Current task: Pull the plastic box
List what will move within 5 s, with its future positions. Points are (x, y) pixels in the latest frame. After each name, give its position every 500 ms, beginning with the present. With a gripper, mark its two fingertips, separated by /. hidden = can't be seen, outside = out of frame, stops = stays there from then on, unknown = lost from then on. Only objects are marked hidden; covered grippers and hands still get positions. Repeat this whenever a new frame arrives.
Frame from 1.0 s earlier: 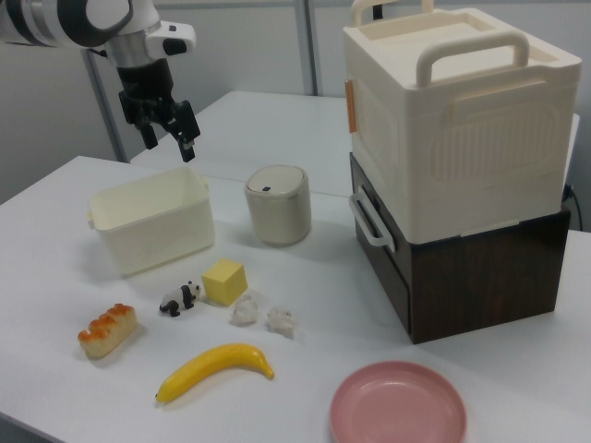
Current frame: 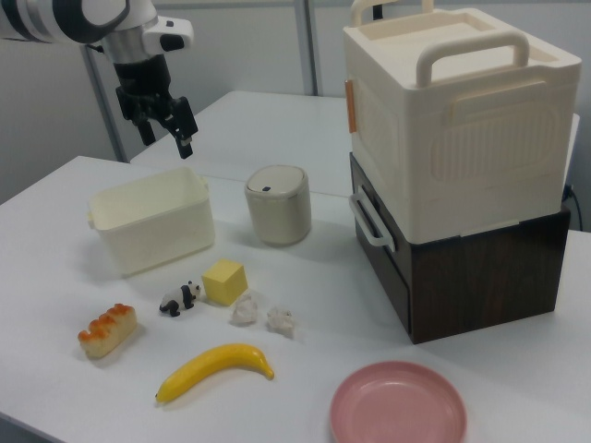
cream plastic box: (153, 220) (153, 220) (153, 220) (153, 220) (153, 220) (153, 220) (153, 220) (154, 222) (155, 224) (158, 228) (167, 234)
gripper: (187, 156)/(153, 145) (179, 160)/(140, 152) (181, 159)/(133, 162) (167, 162)/(123, 170) (153, 175)/(111, 185) (165, 198)/(125, 210) (172, 203)/(134, 219) (176, 212)/(138, 227) (175, 222)/(137, 236) (182, 228)/(142, 243) (195, 231)/(155, 247)

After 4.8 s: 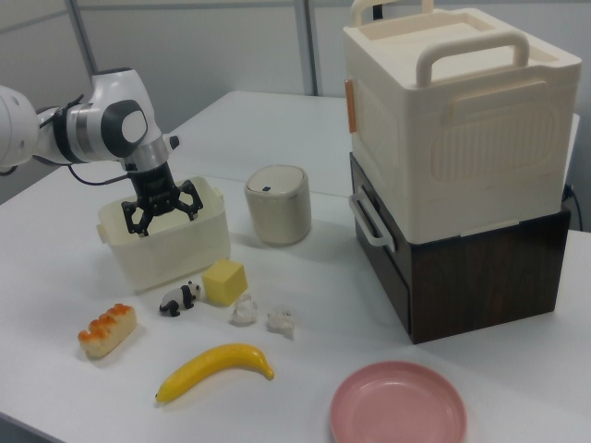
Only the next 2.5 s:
cream plastic box: (166, 233) (170, 236) (173, 240) stops
gripper: (193, 231)/(153, 246) (196, 233)/(155, 249) (204, 235)/(163, 251) (181, 173)/(140, 181) (194, 162)/(162, 153) (209, 165)/(176, 152)

